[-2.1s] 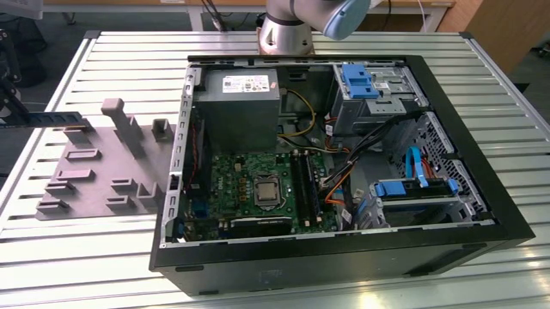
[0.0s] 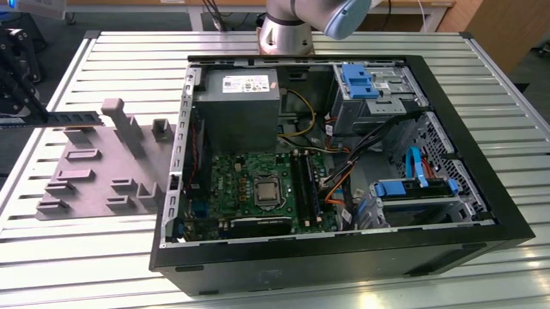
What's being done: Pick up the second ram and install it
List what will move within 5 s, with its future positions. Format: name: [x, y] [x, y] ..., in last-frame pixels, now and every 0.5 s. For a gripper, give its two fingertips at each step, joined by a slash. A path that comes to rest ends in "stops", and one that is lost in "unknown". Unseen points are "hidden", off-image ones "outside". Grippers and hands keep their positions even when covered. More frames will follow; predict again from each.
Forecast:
blue RAM stick: [46, 119] [47, 119] [48, 119] [49, 119] [50, 118] [54, 118] [60, 118] [64, 117] [65, 115] [71, 115] [79, 114]
gripper: [43, 129]/[42, 132] [43, 129]/[42, 132] [44, 127]/[43, 129] [45, 127]/[43, 130] [47, 129]/[46, 131] [51, 128]/[50, 131] [58, 128]/[57, 130] [62, 128]/[61, 130] [63, 127]/[62, 129] [60, 124]/[59, 126] [67, 123]/[66, 126]

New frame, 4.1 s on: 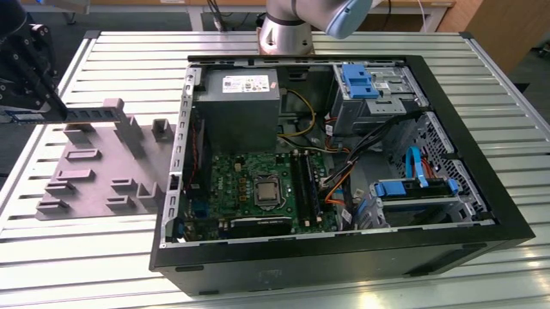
blue RAM stick: [65, 115] [73, 114] [81, 114] [88, 113] [96, 113] [105, 112] [115, 112] [125, 112] [134, 111] [144, 111] [154, 111]
gripper: [63, 126]/[61, 129] [61, 124]/[60, 126] [69, 123]/[68, 126] [78, 123]/[77, 125] [88, 122]/[87, 125] [99, 122]/[98, 124] [108, 121]/[107, 124] [118, 121]/[118, 123] [128, 120]/[128, 123] [139, 120]/[138, 122] [149, 119]/[149, 122]

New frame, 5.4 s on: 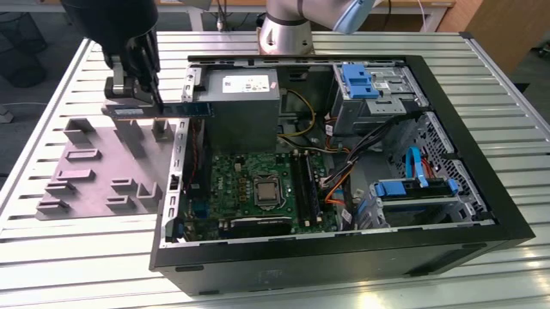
blue RAM stick: [159, 111] [170, 110] [180, 110] [192, 109] [203, 109] [213, 109] [222, 108] [232, 108] [244, 108] [255, 107] [265, 107]
gripper: [155, 119]/[154, 122] [162, 119]/[161, 121] [173, 118]/[172, 121] [184, 118]/[184, 120] [196, 117]/[196, 120] [207, 117]/[207, 119] [213, 117]/[213, 119] [224, 116]/[224, 118] [236, 116]/[236, 118] [247, 115]/[247, 117] [259, 114]/[259, 117]

